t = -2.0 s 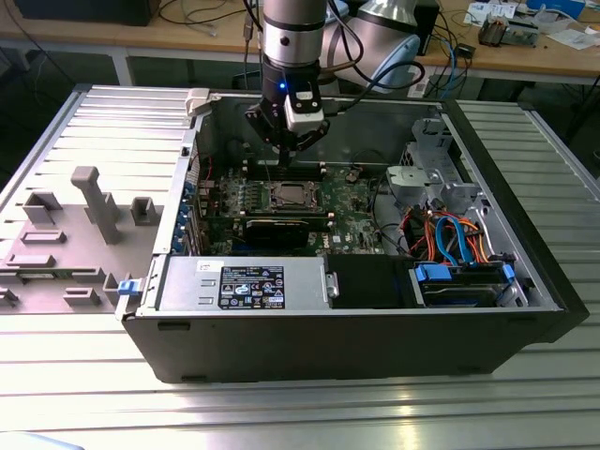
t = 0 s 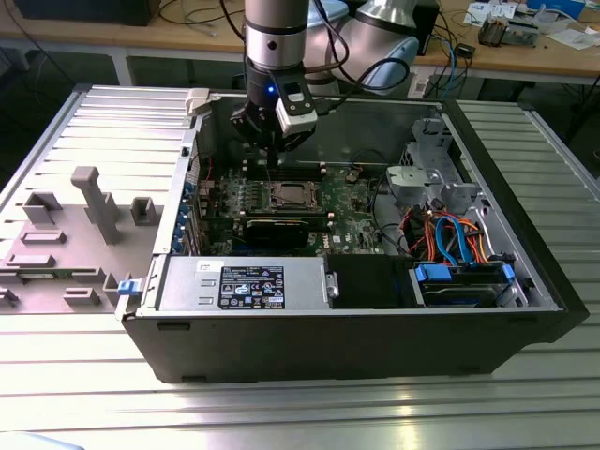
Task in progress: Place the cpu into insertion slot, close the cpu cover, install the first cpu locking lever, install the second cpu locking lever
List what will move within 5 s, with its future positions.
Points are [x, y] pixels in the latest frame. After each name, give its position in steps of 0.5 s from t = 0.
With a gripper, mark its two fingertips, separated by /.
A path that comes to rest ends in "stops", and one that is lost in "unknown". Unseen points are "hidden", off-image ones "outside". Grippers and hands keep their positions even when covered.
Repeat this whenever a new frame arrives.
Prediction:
gripper: [273, 168]/[273, 168] [267, 168]/[266, 168] [262, 168]/[262, 168] [260, 164]/[260, 164] [260, 163]/[259, 163] [255, 163]/[255, 163] stops

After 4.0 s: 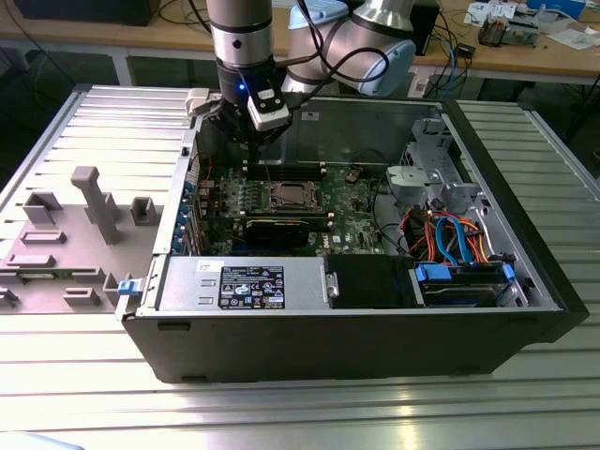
metal cpu locking lever: [266, 166] [266, 166] [266, 166] [267, 166] [268, 166] [271, 165] [274, 165] [276, 166] [279, 167] stops
gripper: [255, 161]/[255, 161] [255, 160]/[255, 160] [255, 159]/[255, 159] [256, 158]/[256, 158] [260, 157]/[259, 157] [265, 158]/[265, 158] [273, 159]/[272, 159] [278, 160]/[277, 160] stops

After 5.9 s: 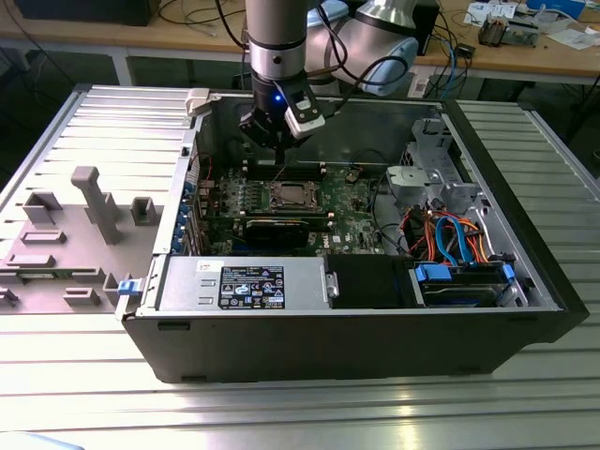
metal cpu locking lever: [283, 169] [284, 169] [285, 170] [286, 171] [287, 172] [288, 174] [289, 175] [290, 176] stops
gripper: [280, 163]/[280, 163] [281, 163]/[281, 163] [283, 165]/[283, 165] [285, 166]/[285, 166] [287, 168]/[287, 168] [289, 170]/[289, 170] [291, 171]/[291, 171] [293, 173]/[293, 173] [295, 174]/[294, 174] [297, 176]/[296, 176] [298, 178]/[298, 178]

